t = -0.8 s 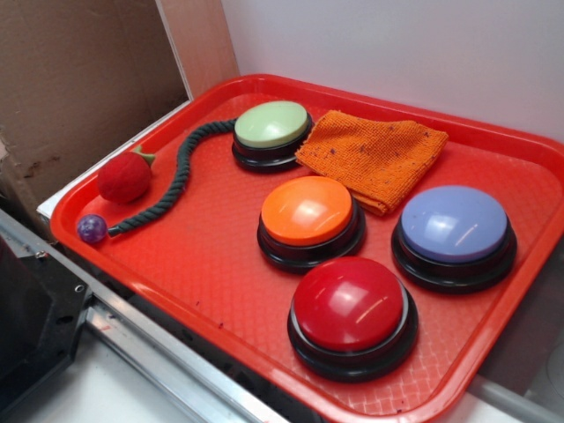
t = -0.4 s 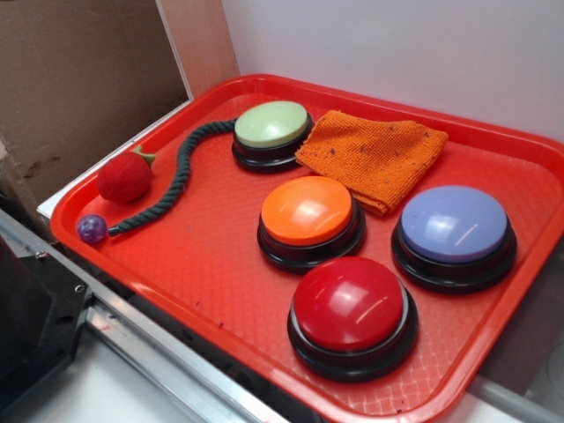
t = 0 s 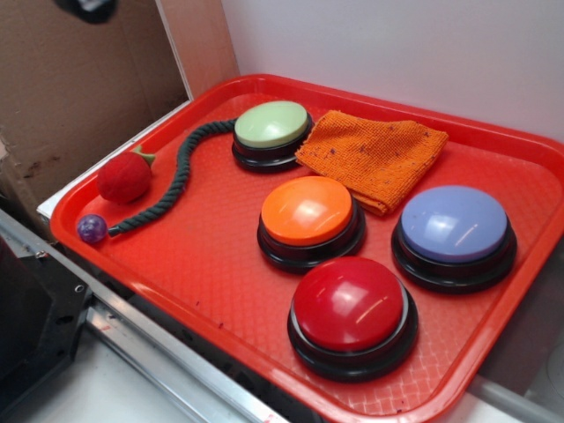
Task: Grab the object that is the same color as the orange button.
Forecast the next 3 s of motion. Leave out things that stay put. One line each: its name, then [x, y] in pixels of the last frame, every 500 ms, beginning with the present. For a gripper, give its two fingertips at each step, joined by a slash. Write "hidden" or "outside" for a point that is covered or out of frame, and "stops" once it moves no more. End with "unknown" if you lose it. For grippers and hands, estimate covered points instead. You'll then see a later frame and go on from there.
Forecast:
orange folded cloth: [371, 159] [371, 159] [372, 159] [373, 161] [375, 163] [368, 156] [359, 149]
robot's right gripper: outside/[105, 11] [221, 48]/[259, 74] [307, 101]/[347, 133] [341, 137]/[383, 170] [351, 157]/[388, 187] [359, 167]/[380, 183] [313, 124]/[327, 131]

